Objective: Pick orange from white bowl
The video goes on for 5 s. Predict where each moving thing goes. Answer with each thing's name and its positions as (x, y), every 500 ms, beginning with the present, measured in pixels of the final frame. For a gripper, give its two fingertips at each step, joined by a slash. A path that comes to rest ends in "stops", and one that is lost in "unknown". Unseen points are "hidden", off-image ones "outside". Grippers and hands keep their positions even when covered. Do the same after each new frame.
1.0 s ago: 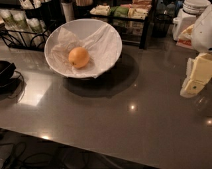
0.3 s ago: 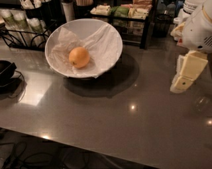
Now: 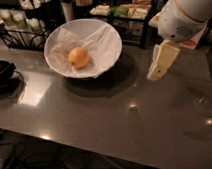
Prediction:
robot gripper with yellow fingers: (153, 79)/(150, 77) (146, 78)/(144, 76) (130, 73)/(128, 71) (114, 66)/(112, 65) (106, 66)/(105, 64) (92, 59)/(91, 58) (82, 57)/(82, 56) (81, 59)/(80, 58) (79, 61)/(78, 60) (80, 56)/(79, 48) (78, 57)/(77, 47)

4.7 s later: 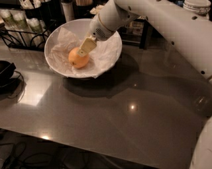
orange: (79, 57) (79, 57) (79, 57) (79, 57) (79, 57) (79, 57) (79, 57) (80, 57) (80, 57) (80, 57) (82, 53)
robot gripper with yellow fingers: (80, 54)/(79, 45) (77, 58)/(77, 48) (75, 62)/(75, 51) (74, 63)/(74, 53) (74, 65)/(74, 54) (73, 67)/(73, 56) (72, 67)/(73, 56) (72, 66)/(73, 56) (71, 66)/(73, 57) (71, 66)/(73, 57) (74, 62)/(76, 52)

